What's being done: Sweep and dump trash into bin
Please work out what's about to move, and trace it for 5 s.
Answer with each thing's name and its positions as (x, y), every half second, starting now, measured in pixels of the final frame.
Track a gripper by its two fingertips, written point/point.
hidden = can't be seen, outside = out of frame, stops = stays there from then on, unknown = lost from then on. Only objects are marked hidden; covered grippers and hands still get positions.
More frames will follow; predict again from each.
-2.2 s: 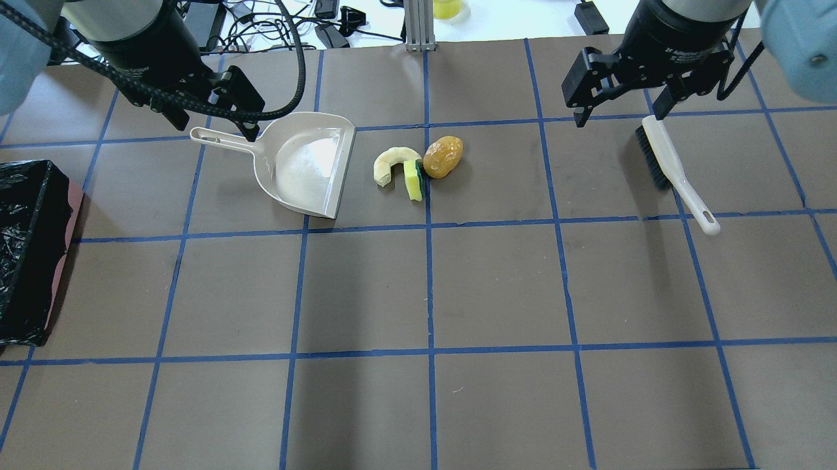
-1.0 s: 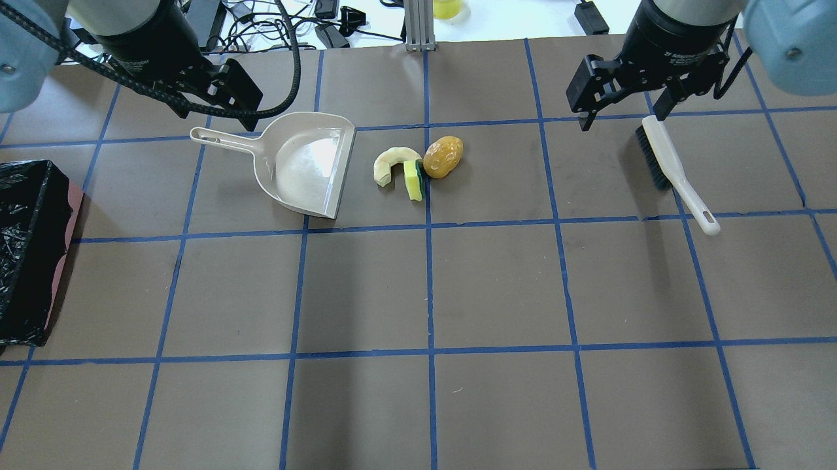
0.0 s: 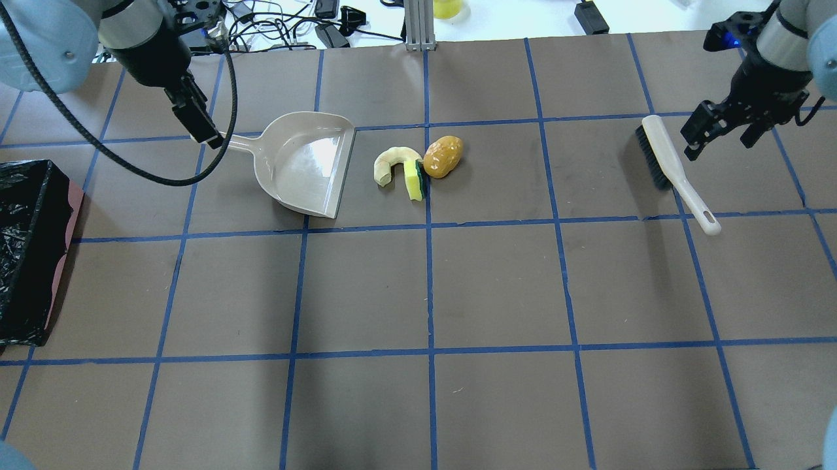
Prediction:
white hand brush with black bristles: (672, 168) (672, 168) (672, 168) (672, 168) (674, 168) (676, 165) (616, 147) (545, 150) (494, 163) (472, 170) (456, 176)
robot's left gripper: (203, 108)/(220, 147) (203, 115)/(197, 156) (219, 118)/(211, 156) (218, 114)/(209, 152) (215, 117)/(207, 155) (217, 125)/(211, 161) (222, 130)/(215, 164) (223, 141)/(218, 163) (223, 144)/(219, 161) stops
robot's right gripper: (690, 158)/(743, 147) (689, 207)/(734, 194) (681, 217)/(726, 208) (675, 219)/(716, 212) (690, 219)/(709, 216) (696, 216)/(710, 213) (639, 194)/(654, 192) (544, 196)/(559, 194) (490, 209)/(504, 207) (473, 218)/(487, 218) (457, 227)/(470, 227)

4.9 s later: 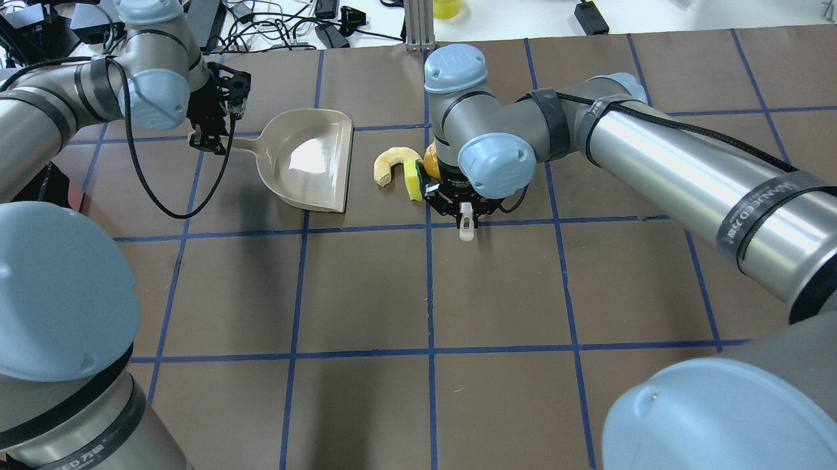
white hand brush with black bristles: (460, 175) (441, 181) (420, 183) (399, 180) (374, 179) (345, 178) (317, 177) (303, 176) (311, 180) (322, 184) (336, 184)
pale yellow curved food piece: (394, 163) (385, 162) (369, 160) (352, 158) (332, 155) (309, 151) (289, 149) hidden (288, 153) stops
yellow and green sponge: (415, 180) (410, 179) (397, 180) (379, 178) (353, 175) (324, 171) (298, 167) hidden hidden (297, 179) (301, 178)
golden brown potato: (441, 158) (427, 154) (411, 154) hidden hidden hidden hidden hidden hidden hidden hidden
robot's right gripper: (462, 225)/(475, 225) (441, 232)/(454, 233) (417, 234)/(431, 235) (396, 231)/(410, 232) (376, 225)/(389, 226) (344, 221)/(357, 223) (311, 225)/(324, 227) (295, 223)/(308, 225) (312, 230)/(326, 232) (324, 237)/(338, 238) (341, 237)/(354, 237)

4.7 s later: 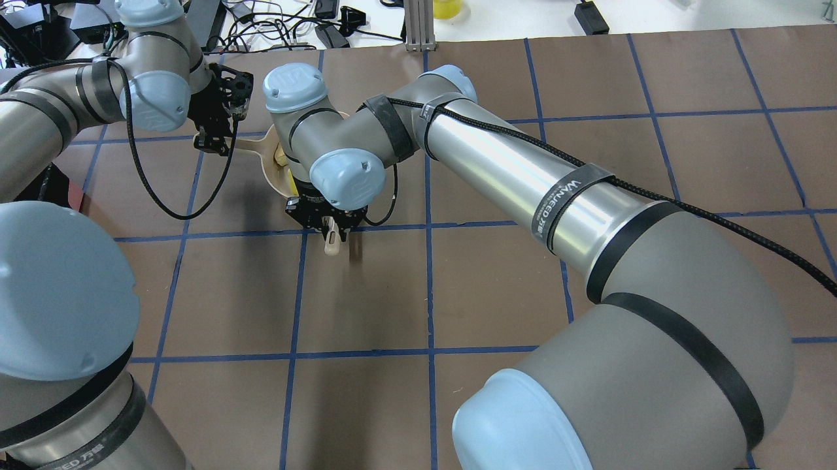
beige dustpan: (297, 158) (299, 158) (296, 151) (292, 144) (261, 137) (185, 148) (104, 161) (43, 172) hidden hidden hidden
white hand brush with black bristles: (327, 185) (345, 183) (398, 155) (455, 125) (575, 111) (638, 129) (672, 143) (670, 152) (670, 158) (671, 165) (672, 166)
pale yellow curved food piece: (293, 151) (296, 151) (294, 144) (292, 136) (261, 129) (189, 138) (110, 149) (50, 158) hidden hidden hidden
yellow and green sponge: (297, 179) (304, 177) (301, 169) (296, 161) (263, 153) (184, 163) (99, 175) (35, 184) hidden hidden hidden
golden brown potato: hidden hidden hidden (328, 124) (298, 114) (223, 121) (142, 130) (81, 137) hidden hidden hidden
robot's left gripper: (230, 144)/(227, 157) (233, 145)/(230, 158) (235, 145)/(232, 158) (225, 140)/(223, 153) (191, 133)/(189, 146) (116, 146)/(110, 160) (34, 151)/(27, 167) outside outside outside outside
robot's right gripper: (330, 238)/(344, 238) (350, 235)/(364, 235) (372, 222)/(386, 221) (457, 177)/(471, 177) (582, 164)/(597, 163) (677, 182)/(692, 181) (688, 194)/(702, 193) (685, 202)/(699, 201) (682, 210)/(696, 209) (683, 214)/(701, 213) (679, 214)/(708, 213)

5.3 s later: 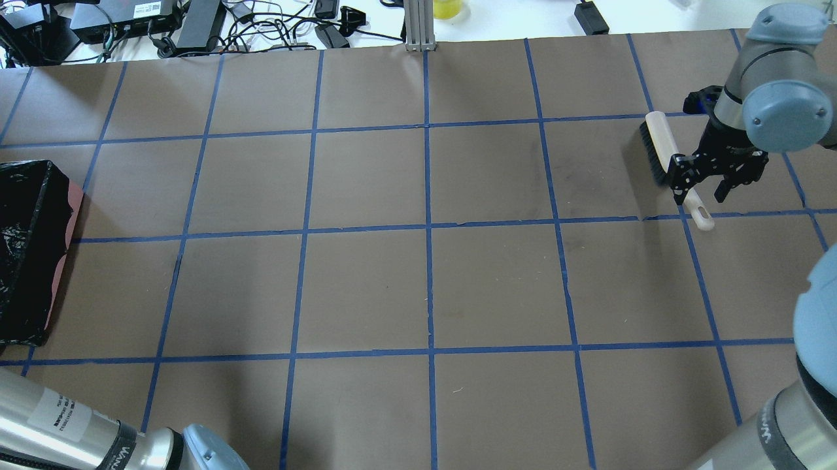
robot's right gripper: (681, 200)/(716, 198) (703, 150)/(765, 147) (688, 107)/(761, 105) (598, 92)/(672, 98) (587, 75)/(660, 77) (581, 80)/(652, 80) (580, 93)/(650, 91) stops

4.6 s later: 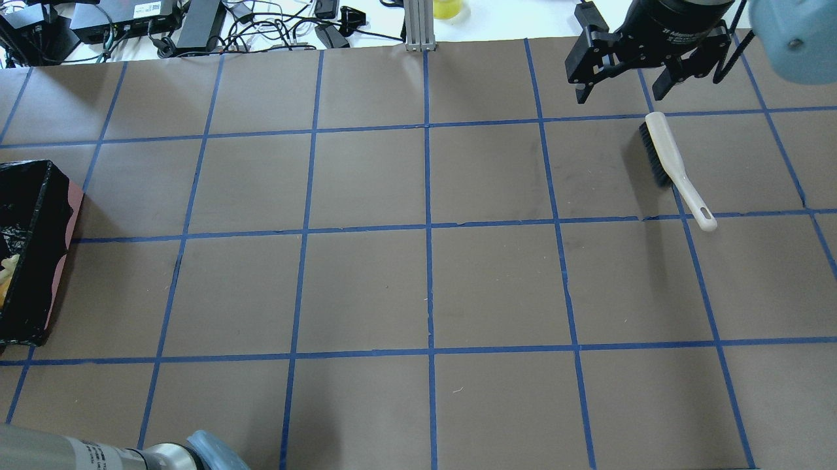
beige dustpan: hidden hidden (121, 133) (227, 122) (265, 132) (281, 145) (290, 155) (294, 159) stops
robot's left gripper: outside outside (46, 85)/(36, 101) (150, 103)/(146, 119) (194, 123)/(192, 137) (208, 135)/(206, 148) (219, 141)/(216, 154) (225, 143)/(221, 156) (229, 146)/(223, 163) (238, 124)/(230, 153) (245, 94)/(246, 127)

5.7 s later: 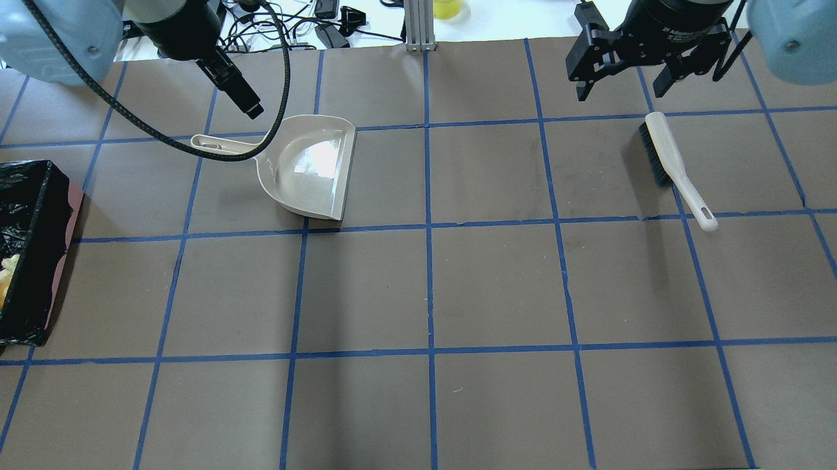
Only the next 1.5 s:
robot's left gripper: (226, 80)/(258, 115) (195, 134)/(250, 151) (169, 157)/(235, 160) (168, 166)/(234, 169)

